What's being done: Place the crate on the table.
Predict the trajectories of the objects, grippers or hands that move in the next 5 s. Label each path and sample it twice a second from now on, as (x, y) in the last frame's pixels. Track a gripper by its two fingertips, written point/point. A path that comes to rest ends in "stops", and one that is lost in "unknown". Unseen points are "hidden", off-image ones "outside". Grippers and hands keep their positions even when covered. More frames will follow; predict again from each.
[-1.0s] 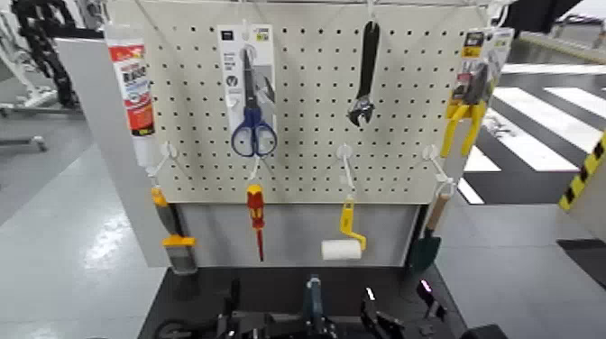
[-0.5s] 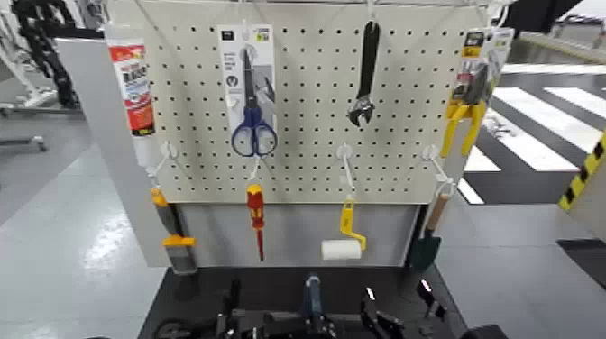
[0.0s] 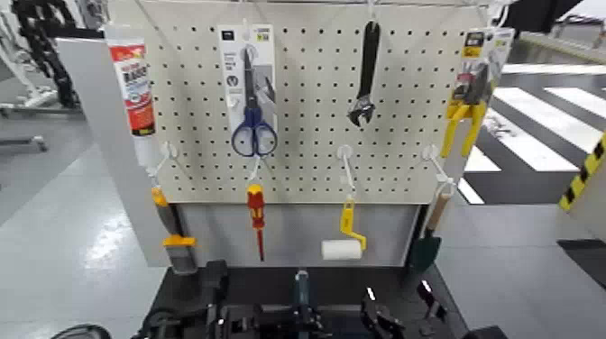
blue crate with handle: (303, 328) (296, 319) (293, 314) (291, 310) (289, 306) stops
robot's left gripper: (326, 324)/(326, 322) (318, 310)/(318, 308) (314, 299)/(313, 298) (312, 292)/(312, 291) (309, 286)/(309, 285) (307, 283)/(307, 282) (306, 289)/(305, 274) (300, 296)/(296, 264) (297, 298)/(290, 263) (286, 298)/(289, 267) (266, 284)/(280, 265)

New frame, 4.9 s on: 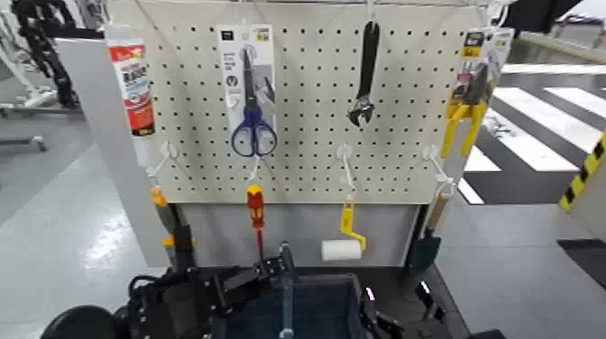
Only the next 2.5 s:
robot's left gripper: (270, 285)/(282, 264) (251, 276)/(271, 271) (223, 267)/(256, 276) (176, 277)/(225, 284) (127, 301)/(193, 296) (128, 298)/(194, 293)

